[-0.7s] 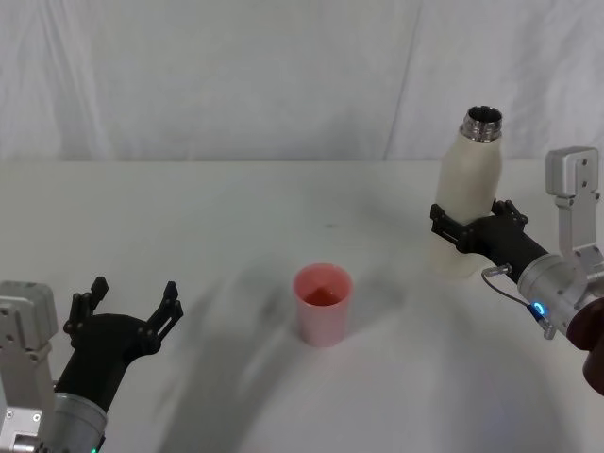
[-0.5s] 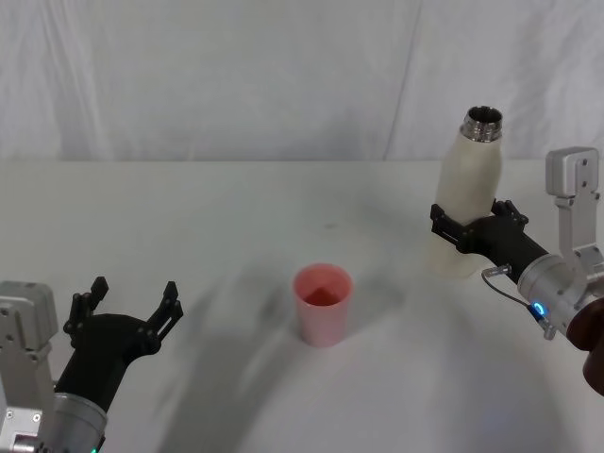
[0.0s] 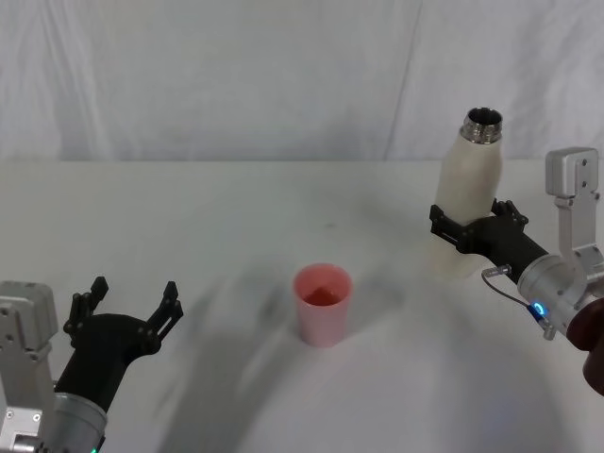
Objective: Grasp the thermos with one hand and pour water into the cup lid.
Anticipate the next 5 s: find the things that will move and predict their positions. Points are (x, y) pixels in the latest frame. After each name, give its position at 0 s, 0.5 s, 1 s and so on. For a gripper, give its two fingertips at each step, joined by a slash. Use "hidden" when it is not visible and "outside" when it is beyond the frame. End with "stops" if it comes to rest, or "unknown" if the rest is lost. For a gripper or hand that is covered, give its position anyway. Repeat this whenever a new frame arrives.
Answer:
robot's right gripper: (432, 205)/(482, 195) (432, 205)/(482, 195) (433, 205)/(482, 195) (432, 206)/(481, 196) (433, 208)/(482, 197) (435, 212)/(484, 200) (439, 213)/(488, 202) (446, 214)/(496, 203) (448, 218)/(498, 207) (454, 227)/(505, 215) (466, 225)/(520, 214)

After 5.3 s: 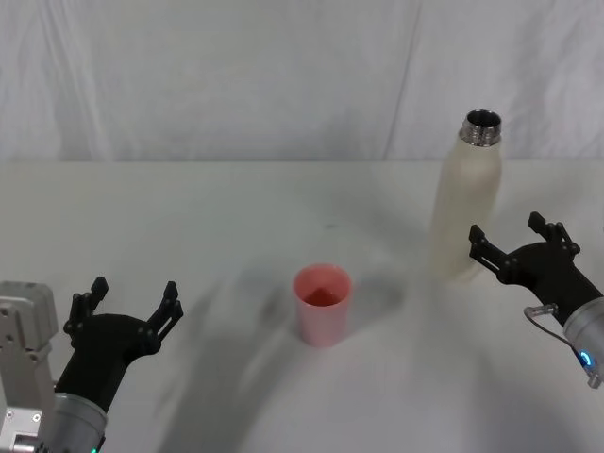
robot's right gripper: (473, 225)/(529, 215) (477, 226)/(536, 214) (467, 235)/(527, 221) (455, 242)/(512, 228) (439, 255)/(495, 240) (432, 262)/(488, 245) (431, 265)/(487, 247) stops

